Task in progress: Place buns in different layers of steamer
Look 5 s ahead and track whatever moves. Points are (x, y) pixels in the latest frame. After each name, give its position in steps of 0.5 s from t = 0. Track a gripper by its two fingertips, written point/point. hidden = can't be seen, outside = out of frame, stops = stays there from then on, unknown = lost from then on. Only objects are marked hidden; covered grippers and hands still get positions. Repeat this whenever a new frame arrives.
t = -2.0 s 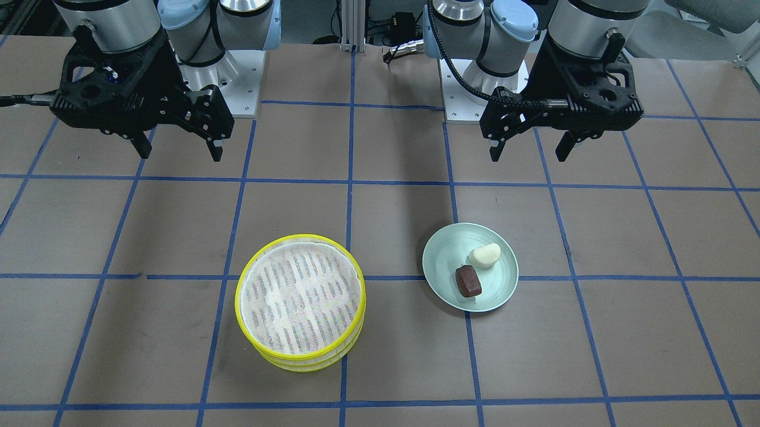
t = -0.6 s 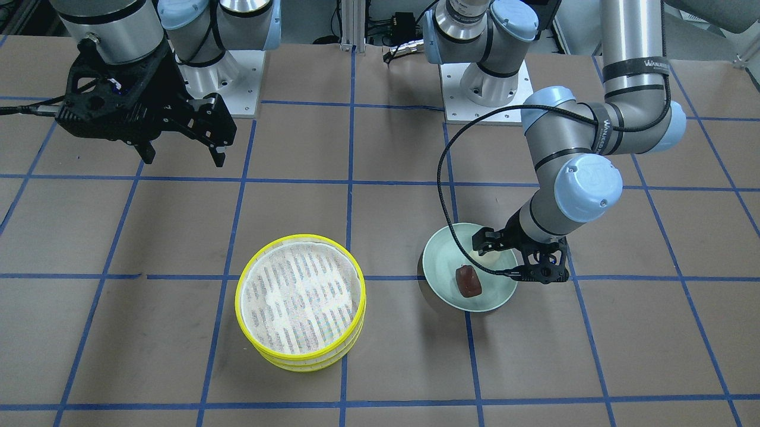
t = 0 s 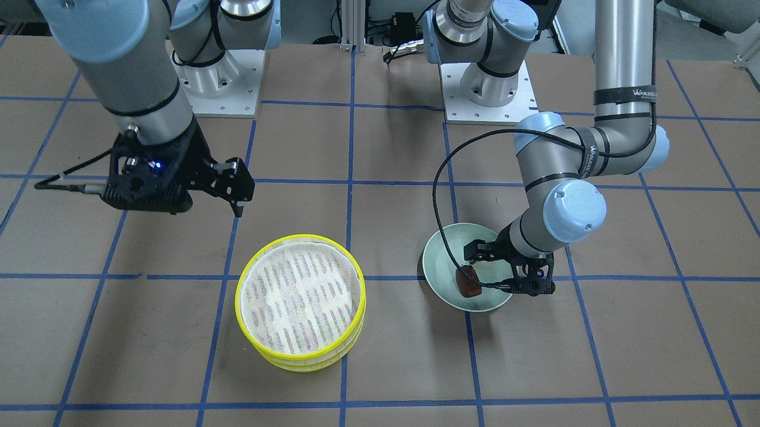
white bun: hidden hidden hidden hidden hidden (481, 262) (418, 262) (368, 262) hidden hidden hidden
yellow-rimmed steamer layer: (300, 299) (300, 299) (300, 299) (275, 280) (250, 261) (218, 248) (181, 242) (151, 237) (153, 237) (155, 236) (178, 242)
robot's left gripper: (511, 260)/(473, 260) (508, 255)/(469, 254) (503, 253)/(470, 252) (493, 256)/(482, 256) (509, 262)/(504, 261) (514, 262)/(509, 261) (449, 255)/(444, 255) (355, 254)/(351, 255) (319, 271)/(314, 271) (323, 278)/(304, 277) (338, 275)/(292, 274)
robot's right gripper: (239, 211)/(180, 209) (253, 276)/(203, 274) (255, 290)/(217, 289) (237, 287)/(233, 287) (217, 252)/(213, 252) (135, 237)/(130, 237) (87, 234)/(82, 234) (85, 233)/(80, 233) (87, 232)/(82, 232) (88, 232)/(83, 232) (93, 233)/(88, 233)

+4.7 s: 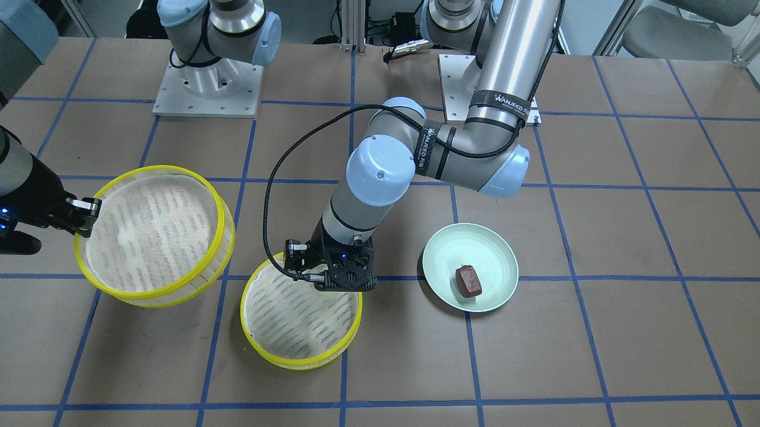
brown bun: (469, 281) hidden hidden hidden (469, 281) (469, 282) (470, 285) (471, 286) (471, 282) (457, 277) (396, 278)
yellow-rimmed steamer layer: (156, 236) (190, 245) (225, 255) (266, 278) (296, 297) stops
robot's left gripper: (330, 277)/(298, 277) (341, 275)/(294, 273) (411, 281)/(364, 278) (492, 270)/(450, 268) (492, 265)/(454, 265) (491, 277)/(459, 278) (484, 280)/(454, 283) (478, 282)/(461, 284) (480, 284)/(474, 284) (463, 268)/(458, 268) (386, 259)/(382, 259)
robot's right gripper: (89, 232)/(84, 232) (97, 233)/(92, 233) (152, 243)/(147, 242) (224, 273)/(220, 273) (240, 285)/(236, 285) (240, 285)/(236, 284) (246, 285)/(229, 282) (252, 270)/(203, 264) (239, 182)/(177, 175) (234, 135)/(170, 133) (236, 137)/(175, 136)

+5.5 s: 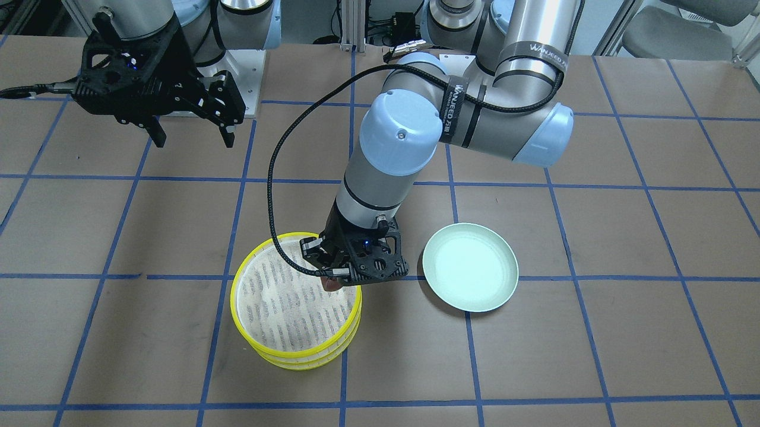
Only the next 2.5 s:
brown bun: (332, 279) (329, 293) (324, 295) (319, 295) stops
robot's left gripper: (335, 274)/(330, 274) (338, 278)/(310, 282) (362, 270)/(311, 273) (460, 256)/(405, 255) (537, 193)/(480, 192) (548, 163)/(491, 164)

